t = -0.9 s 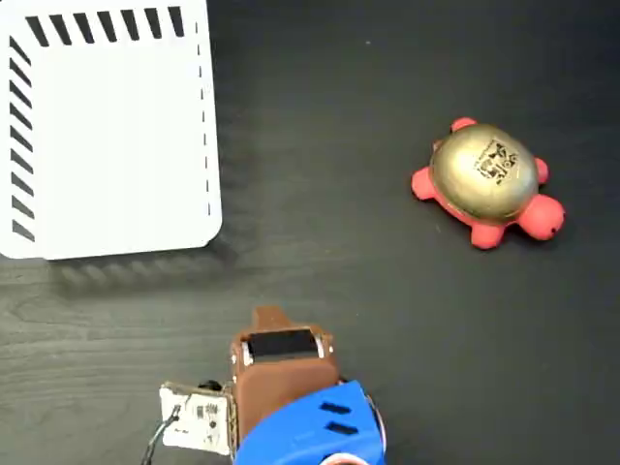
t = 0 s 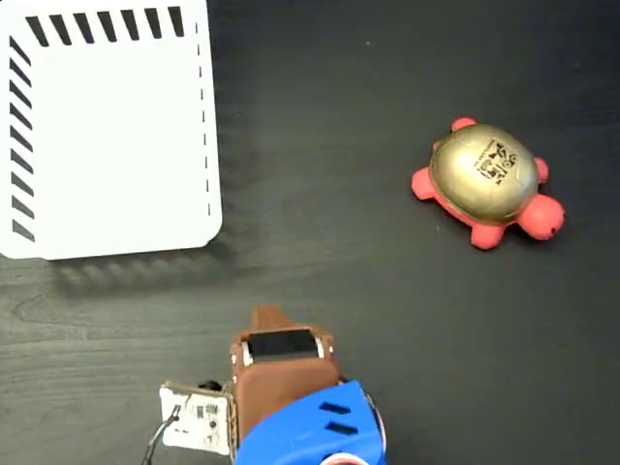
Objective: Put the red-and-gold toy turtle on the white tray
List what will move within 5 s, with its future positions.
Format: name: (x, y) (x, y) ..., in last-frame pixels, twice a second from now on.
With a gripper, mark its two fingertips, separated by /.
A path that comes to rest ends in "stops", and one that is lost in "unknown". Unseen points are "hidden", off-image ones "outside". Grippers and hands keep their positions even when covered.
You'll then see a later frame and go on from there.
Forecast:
robot gripper: (266, 308)/(271, 314) (266, 285)/(271, 292) (321, 256)/(331, 249) (404, 225)/(421, 195) (467, 203)/(489, 153) (473, 207)/(498, 145) (479, 211)/(505, 138) (479, 215)/(507, 136) (480, 215)/(506, 136) (480, 215)/(502, 134) (480, 222)/(502, 140)

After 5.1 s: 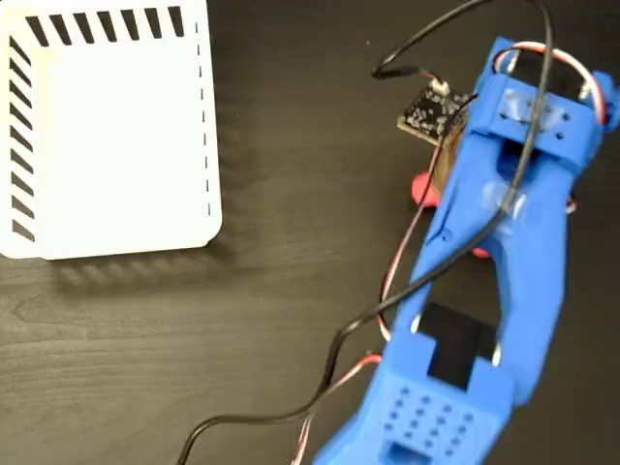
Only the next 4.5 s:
red-and-gold toy turtle: (490, 189) (488, 153) (306, 95) (118, 105) (109, 119) (109, 130) (118, 124) (120, 125) hidden (120, 125)
robot gripper: (480, 223)/(502, 141) (477, 191)/(500, 103) (304, 139)/(304, 48) (116, 149)/(102, 57) (110, 162)/(96, 74) (110, 170)/(95, 84) (108, 175)/(90, 72) (108, 175)/(89, 70) (123, 128)/(116, 83) (223, 160)/(230, 164)

